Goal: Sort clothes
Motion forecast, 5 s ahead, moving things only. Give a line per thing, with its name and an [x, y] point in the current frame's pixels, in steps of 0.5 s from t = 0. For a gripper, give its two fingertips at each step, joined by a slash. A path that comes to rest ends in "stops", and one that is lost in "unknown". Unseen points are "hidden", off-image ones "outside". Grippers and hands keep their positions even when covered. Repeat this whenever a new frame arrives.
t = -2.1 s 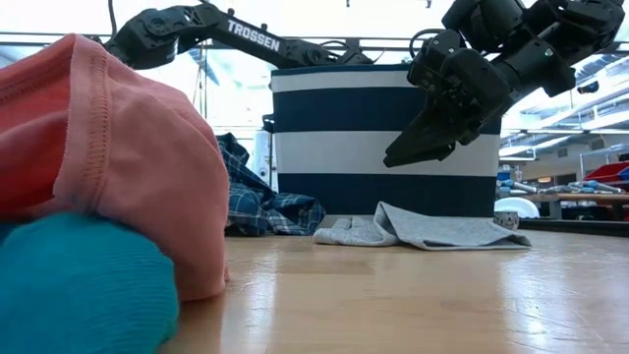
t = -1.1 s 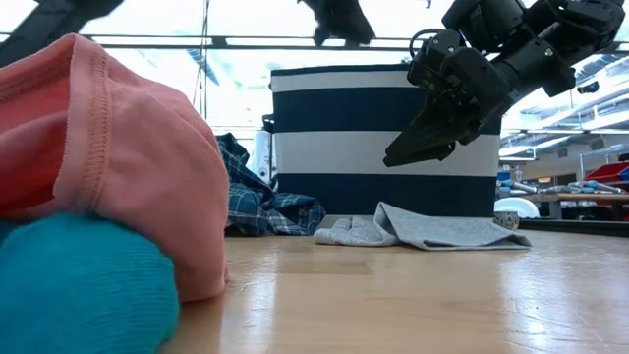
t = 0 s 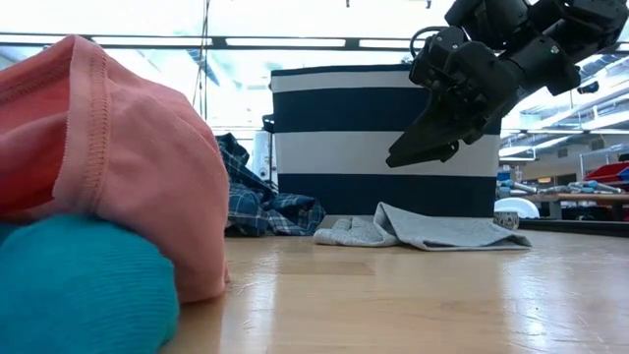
pink garment: [106, 171] [106, 171] [106, 171] [106, 171] [106, 171] [107, 171] [112, 171] [169, 157] [226, 143] [208, 77] [293, 32]
robot's left gripper: outside outside [129, 77]/[115, 62] [82, 128]/[66, 113] [40, 127]/[18, 106] outside [17, 187]/[16, 187] [131, 62]/[131, 62] outside outside outside

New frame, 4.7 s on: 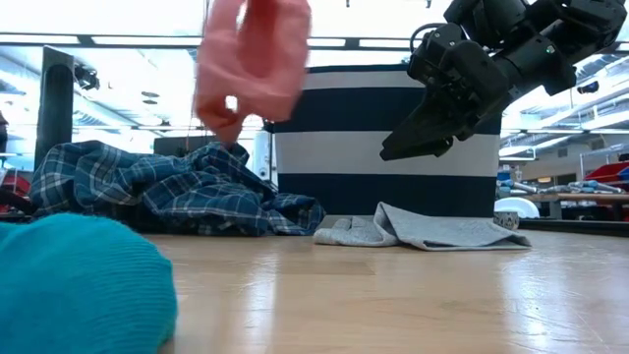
pink garment: [252, 57] [321, 16] [355, 41] hidden hidden hidden hidden hidden hidden hidden hidden
robot's left gripper: outside outside outside [368, 42]/[368, 42] [367, 120]/[367, 120] [365, 127]/[365, 127] [379, 85]/[382, 79] [366, 66]/[369, 59] [319, 18]/[321, 10] outside [222, 41]/[217, 32]

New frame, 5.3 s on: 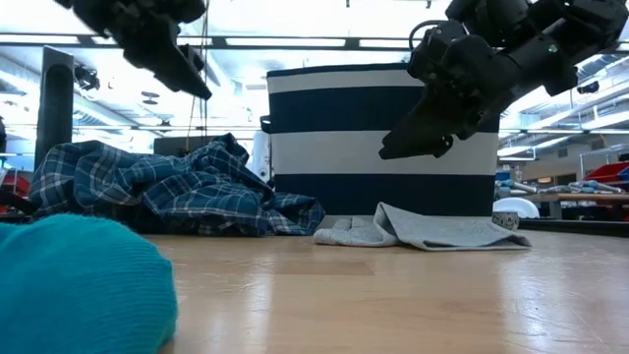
grey cloth: [421, 230] [421, 230] [421, 230] [418, 230] [396, 231] [350, 196] [331, 107] [340, 28] [349, 28] hidden hidden
robot's left gripper: [209, 96]/[202, 90] [177, 94]/[165, 86] [175, 104]/[161, 96] [178, 96]/[165, 88] [178, 95]/[165, 87] [179, 94]/[166, 86] [189, 99]/[179, 94] [189, 99]/[179, 94] [189, 101]/[178, 96] [185, 108]/[174, 103] [181, 117]/[170, 112]
robot's right gripper: [384, 146]/[381, 156] [441, 180]/[434, 189] [404, 168]/[406, 174] [394, 197]/[398, 199] [363, 240]/[370, 238] [310, 213]/[310, 213] [315, 65]/[315, 65] outside [334, 26]/[334, 26] [326, 127]/[326, 127] [341, 172]/[341, 173]

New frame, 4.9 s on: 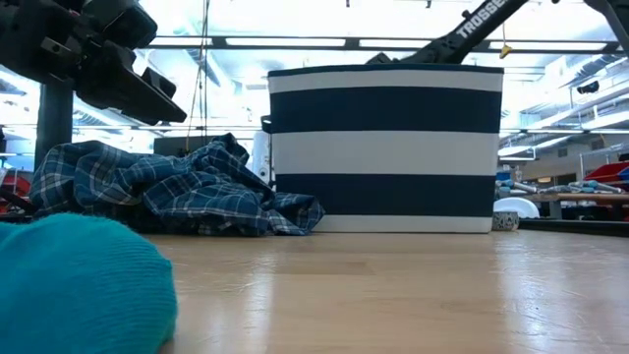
robot's left gripper: [181, 117]/[170, 112] [181, 117]/[170, 112] [181, 117]/[170, 112] [182, 115]/[171, 110] [193, 92]/[182, 84] [202, 66]/[193, 56] [206, 60]/[198, 50] [207, 69]/[201, 59] [206, 72]/[200, 63] [201, 94]/[198, 88] [203, 94]/[204, 85]
robot's right gripper: [338, 168]/[338, 168] [341, 151]/[346, 155] [357, 65]/[364, 75] outside/[365, 12] outside/[374, 19] [384, 35]/[378, 55] [392, 6]/[387, 23] outside [410, 35]/[405, 52] [385, 92]/[385, 106] [380, 101]/[380, 114]

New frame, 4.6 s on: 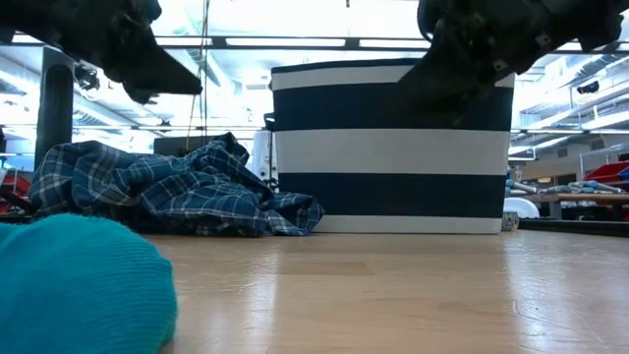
blue plaid shirt: [169, 192] [169, 192] [169, 192] [169, 192] [168, 194] [170, 196] [180, 186] [187, 153] [215, 127] [267, 126] [281, 132]
robot's left gripper: [200, 90]/[199, 84] [203, 97]/[205, 87] [205, 94]/[211, 78] [181, 110]/[187, 106] [173, 161]/[183, 160] [170, 213]/[173, 213] [218, 147]/[218, 147] [230, 61]/[230, 61] outside outside outside
robot's right gripper: [385, 103]/[384, 117] [379, 99]/[379, 113] [378, 97]/[378, 111] [379, 97]/[378, 111] [375, 93]/[375, 107] [373, 91]/[373, 104] [378, 101]/[377, 113] [421, 144]/[418, 154] [423, 139]/[420, 150] [421, 134]/[419, 145] [421, 134]/[419, 145]

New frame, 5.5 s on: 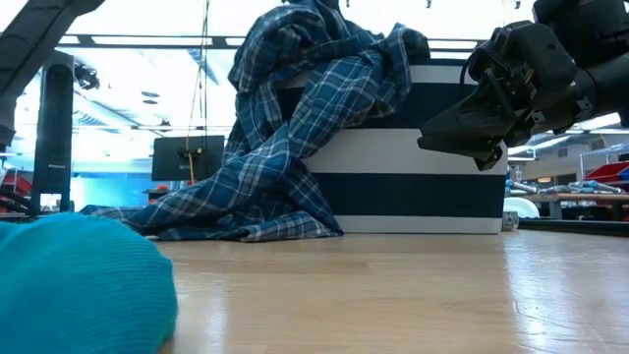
robot's left gripper: [353, 38]/[353, 38] [376, 100]/[376, 99] [386, 145]/[387, 144] [383, 129]/[389, 126] [357, 68]/[363, 64] [334, 5]/outside outside [228, 66]/[230, 58] [227, 103]/[229, 95] [219, 123]/[223, 110] [228, 185]/[237, 180]

